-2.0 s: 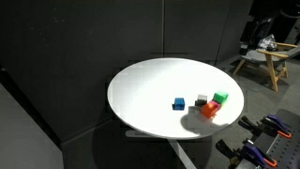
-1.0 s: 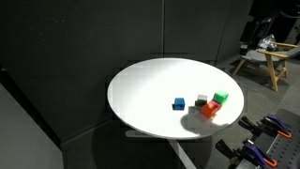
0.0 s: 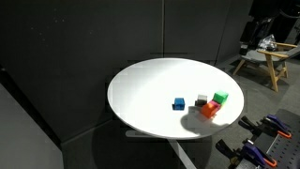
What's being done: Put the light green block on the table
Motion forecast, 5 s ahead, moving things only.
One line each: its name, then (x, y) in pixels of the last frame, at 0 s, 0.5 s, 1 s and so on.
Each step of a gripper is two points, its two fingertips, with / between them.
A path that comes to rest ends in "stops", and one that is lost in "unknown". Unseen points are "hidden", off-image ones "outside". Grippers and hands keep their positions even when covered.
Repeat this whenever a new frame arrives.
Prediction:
gripper: (253, 50)/(243, 55) (253, 50)/(243, 55) (247, 47)/(237, 52) (242, 47)/(231, 51) (240, 53)/(229, 57) (235, 61)/(224, 66) (232, 67)/(222, 72) (232, 67)/(222, 73) (233, 71)/(223, 76) (234, 76)/(224, 82) (232, 83)/(224, 90)

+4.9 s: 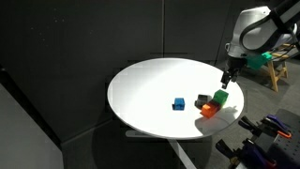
light green block: (220, 98) (220, 98) (220, 98) (220, 98) (220, 98) (220, 98) (221, 97) (221, 97) (222, 95) (220, 89) (218, 84)
gripper: (233, 82)/(224, 88) (230, 85)/(222, 92) (228, 87)/(221, 93) (227, 87)/(219, 94) (226, 88)/(220, 96) (226, 89)/(219, 97) (225, 91)/(218, 97) (224, 93)/(219, 96) (225, 91)/(220, 95) (223, 85)/(217, 89) (221, 80)/(215, 84)

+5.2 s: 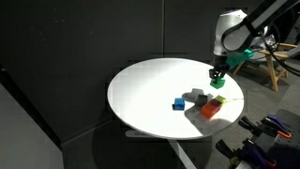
light green block: (217, 83) (218, 82) (211, 91) stops
gripper: (221, 79)/(215, 82) (222, 79)/(216, 82) (224, 78)/(214, 82) (224, 77)/(213, 83) (224, 77)/(213, 83) (229, 79)/(218, 85) (236, 79)/(225, 86) (239, 74)/(228, 80) (242, 65)/(230, 70) (243, 55)/(230, 60) (246, 49)/(234, 54)

